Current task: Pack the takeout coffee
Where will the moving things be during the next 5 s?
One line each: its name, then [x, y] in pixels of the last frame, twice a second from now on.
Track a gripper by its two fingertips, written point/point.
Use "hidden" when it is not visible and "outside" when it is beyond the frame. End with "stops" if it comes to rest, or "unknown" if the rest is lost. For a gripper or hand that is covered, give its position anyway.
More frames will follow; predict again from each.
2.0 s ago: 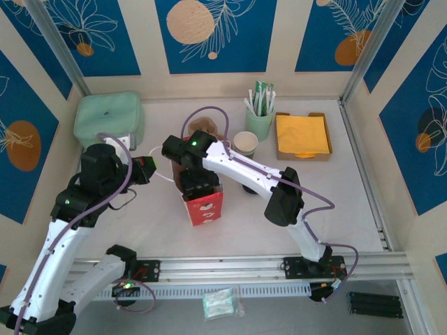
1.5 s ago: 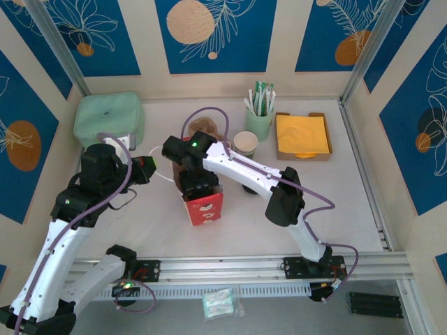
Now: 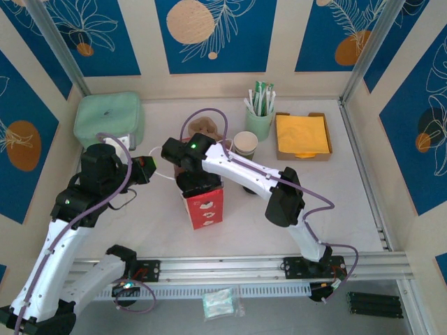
robot's left gripper: [154, 160]/[154, 160] [154, 160]/[154, 160] [154, 160]/[154, 160] [154, 160]/[154, 160] [154, 160]/[154, 160] [153, 160]/[154, 160] [153, 160]/[154, 160] [153, 160]/[154, 160] [151, 159]/[156, 158] [145, 155]/[157, 153] [140, 149]/[159, 145]
robot's right gripper: [190, 193]/[211, 186] [188, 193]/[211, 184] [184, 189]/[209, 181] [182, 185]/[206, 176] [182, 185]/[204, 177] [183, 180]/[203, 173] [184, 182]/[203, 175] [185, 184]/[205, 177] [185, 186]/[204, 178] [186, 184]/[205, 176] [184, 175]/[204, 168]

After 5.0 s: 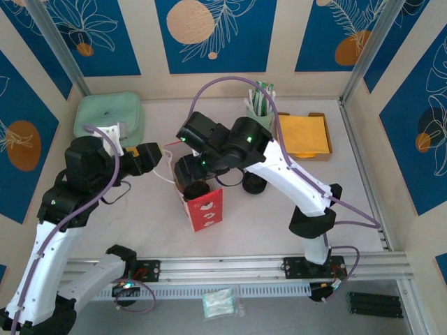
white wrapped straw: [251, 107] hidden [251, 107] [251, 107] [251, 107] [252, 107] [252, 105] [254, 99] [254, 93] [239, 100] [207, 130]
robot's left gripper: [140, 149]/[159, 145] [136, 133]/[160, 130] [152, 116]/[176, 114] [166, 110]/[188, 106] [174, 107]/[196, 103] [177, 107]/[199, 104] [179, 107]/[201, 104] [179, 106]/[201, 104] [176, 105]/[199, 102] [162, 109]/[186, 107] [151, 116]/[177, 114]
robot's right gripper: [184, 175]/[204, 168] [207, 122]/[228, 121] [259, 93]/[277, 100] [251, 102]/[263, 107] [248, 104]/[258, 108] [252, 108]/[253, 109] [255, 106]/[255, 106] [260, 90]/[260, 91] [261, 79]/[262, 79] [245, 95]/[245, 95] [211, 126]/[211, 125]

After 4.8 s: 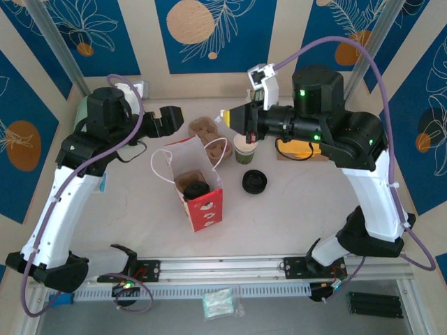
white wrapped straw: [220, 117] [187, 149] [184, 179] [183, 191] stops
robot's left gripper: [156, 115]/[181, 113] [142, 117]/[169, 114] [145, 120]/[171, 117] [151, 119]/[177, 117] [175, 108]/[199, 106] [219, 100]/[243, 104] [241, 106]/[265, 112] [246, 110]/[269, 116] stops
robot's right gripper: [225, 114]/[225, 114] [194, 143]/[195, 143] [183, 157]/[187, 156] [183, 148]/[192, 145] [255, 114]/[269, 119] [288, 129]/[298, 143] [297, 138]/[304, 154] [303, 147]/[307, 161] [302, 151]/[306, 162] [302, 150]/[305, 159] [301, 150]/[302, 154]

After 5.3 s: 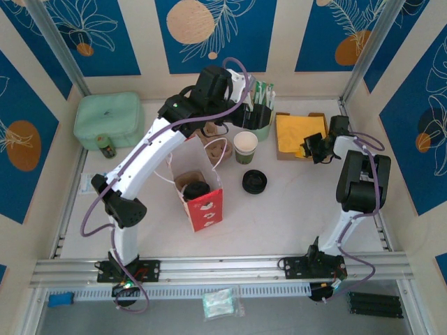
yellow napkin: [302, 135] [306, 125] [288, 108] [243, 98] [198, 116] [184, 132] [188, 148] [191, 156] [192, 156] [191, 151] [188, 164]
robot's left gripper: [246, 110]/[270, 117] [243, 111]/[267, 117] [206, 92]/[232, 97] [163, 93]/[191, 95] [150, 121]/[176, 123] [152, 141]/[176, 142] [156, 146]/[179, 147] stops
robot's right gripper: [302, 150]/[302, 151] [314, 114]/[314, 114] [299, 94]/[299, 94] [250, 77]/[250, 77] [195, 92]/[195, 92] [180, 115]/[180, 115] [180, 131]/[180, 132] [182, 132]/[182, 132] [185, 136]/[185, 136] [186, 131]/[186, 131] [185, 146]/[185, 146]

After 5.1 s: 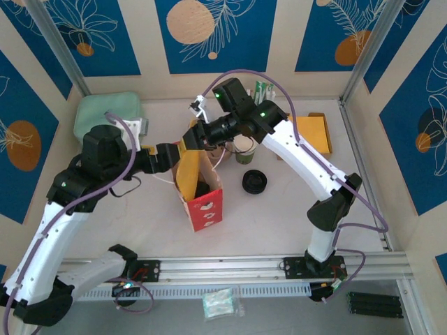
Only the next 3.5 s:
yellow napkin: [188, 166] [191, 174] [194, 182] stops
robot's left gripper: [154, 148]/[178, 148] [140, 144]/[166, 142] [124, 132]/[154, 130] [101, 129]/[133, 125] [111, 160]/[138, 157] [116, 169]/[141, 165] [132, 166]/[155, 166] [131, 159]/[155, 159]
robot's right gripper: [182, 148]/[186, 148] [181, 144]/[193, 143] [210, 130]/[231, 127] [279, 131]/[302, 139] [297, 149]/[320, 156] [289, 159]/[312, 162] [283, 158]/[305, 157] [283, 157]/[305, 157]

